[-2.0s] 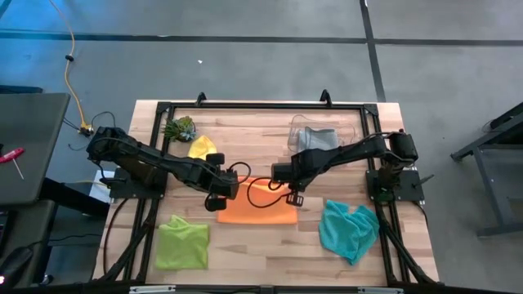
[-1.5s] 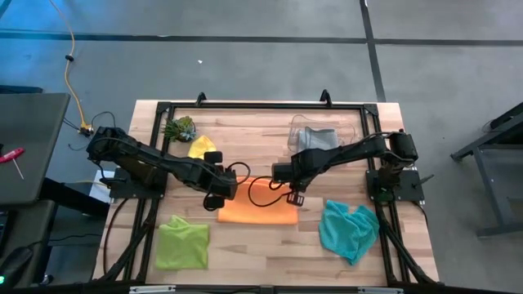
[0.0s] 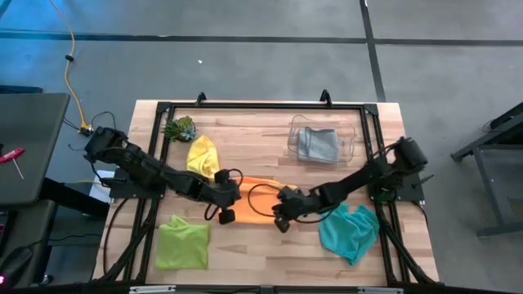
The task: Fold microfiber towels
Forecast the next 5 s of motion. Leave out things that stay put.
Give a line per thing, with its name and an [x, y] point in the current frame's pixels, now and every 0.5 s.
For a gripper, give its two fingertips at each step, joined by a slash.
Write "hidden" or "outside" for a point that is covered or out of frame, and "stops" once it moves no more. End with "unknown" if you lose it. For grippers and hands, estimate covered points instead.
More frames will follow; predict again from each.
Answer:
robot's left gripper: [241, 198]/[241, 198] [245, 193]/[245, 193] [247, 176]/[247, 176] [248, 152]/[248, 152] [246, 193]/[246, 193] [251, 211]/[251, 211] [252, 213]/[252, 213] [252, 215]/[252, 215] [251, 220]/[251, 220] [248, 226]/[248, 226] [249, 224]/[249, 224]
robot's right gripper: [274, 213]/[274, 213] [277, 218]/[277, 218] [282, 226]/[282, 226] [283, 228]/[283, 228] [283, 228]/[283, 228] [282, 227]/[282, 227] [283, 222]/[283, 222] [278, 202]/[278, 202] [285, 192]/[285, 192] [280, 182]/[280, 182] [261, 196]/[261, 196]

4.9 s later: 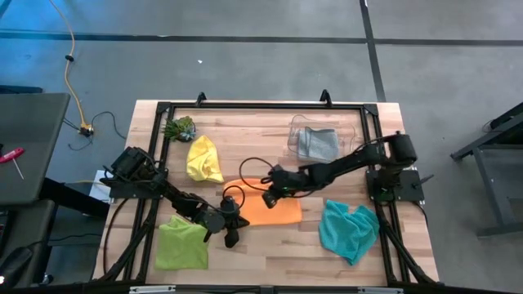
robot's left gripper: [249, 224]/[249, 224] [248, 225]/[248, 225] [248, 226]/[248, 226] [248, 227]/[248, 227] [248, 226]/[248, 226] [248, 227]/[248, 227] [245, 234]/[245, 234] [243, 237]/[243, 237] [245, 233]/[245, 233] [260, 215]/[260, 215] [258, 208]/[258, 208]
robot's right gripper: [265, 194]/[265, 194] [260, 193]/[260, 193] [259, 166]/[259, 166] [268, 177]/[268, 177] [276, 195]/[276, 195] [286, 169]/[286, 169] [300, 185]/[300, 185] [300, 182]/[300, 182] [289, 181]/[295, 177] [287, 180]/[290, 179] [286, 196]/[286, 196]

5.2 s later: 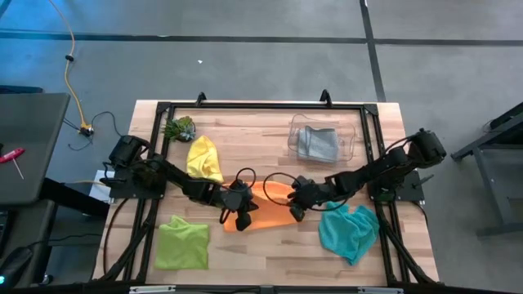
robot's right gripper: [287, 204]/[288, 203] [293, 193]/[301, 188] [289, 194]/[299, 193] [280, 191]/[289, 191] [280, 194]/[287, 192] [292, 189]/[301, 189] [285, 190]/[294, 192] [284, 182]/[290, 183] [289, 187]/[294, 187] [300, 188]/[306, 188] [291, 193]/[298, 193]

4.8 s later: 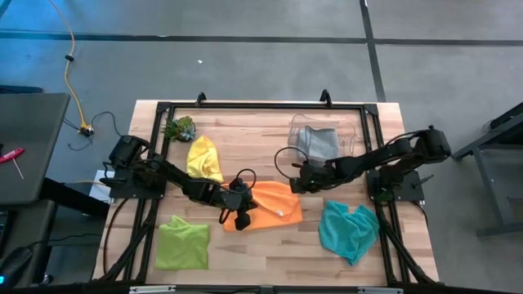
robot's left gripper: [257, 206]/[257, 206] [257, 206]/[257, 206] [257, 206]/[257, 206] [257, 205]/[257, 205] [257, 205]/[257, 205] [257, 205]/[257, 205] [257, 205]/[257, 205] [257, 204]/[257, 204] [257, 204]/[257, 204] [253, 198]/[253, 198] [247, 217]/[247, 217]
robot's right gripper: [294, 191]/[300, 190] [287, 194]/[297, 194] [280, 189]/[287, 190] [279, 189]/[286, 190] [276, 176]/[282, 178] [270, 192]/[274, 189] [268, 184]/[272, 181] [283, 168]/[289, 165] [287, 187]/[292, 184] [285, 187]/[285, 187] [285, 194]/[285, 194]

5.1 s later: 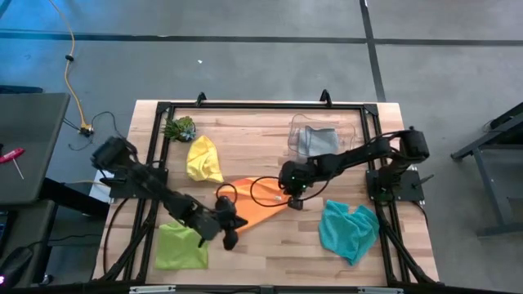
robot's left gripper: [248, 222]/[248, 222] [250, 221]/[250, 221] [251, 220]/[251, 220] [249, 221]/[249, 221] [246, 221]/[246, 221] [237, 212]/[237, 212] [241, 216]/[241, 216] stops
robot's right gripper: [284, 194]/[284, 194] [274, 175]/[274, 175] [268, 134]/[268, 134] [285, 181]/[285, 181] [295, 195]/[295, 195] [294, 213]/[294, 213] [293, 179]/[293, 179] [290, 186]/[290, 186] [296, 180]/[296, 180] [293, 200]/[293, 200] [289, 212]/[289, 209]

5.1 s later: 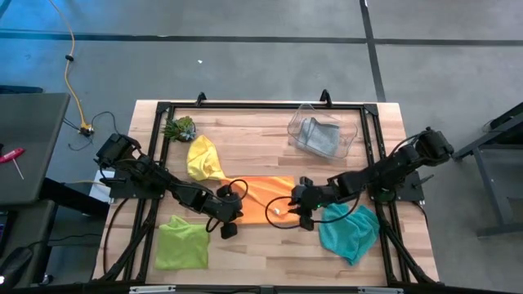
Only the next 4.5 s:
robot's right gripper: [288, 211]/[288, 206] [289, 216]/[288, 202] [288, 216]/[287, 202] [287, 216]/[286, 202] [288, 223]/[284, 209] [283, 217]/[281, 208] [282, 216]/[282, 214] [279, 205]/[279, 205] [288, 179]/[288, 179] [295, 173]/[295, 173]

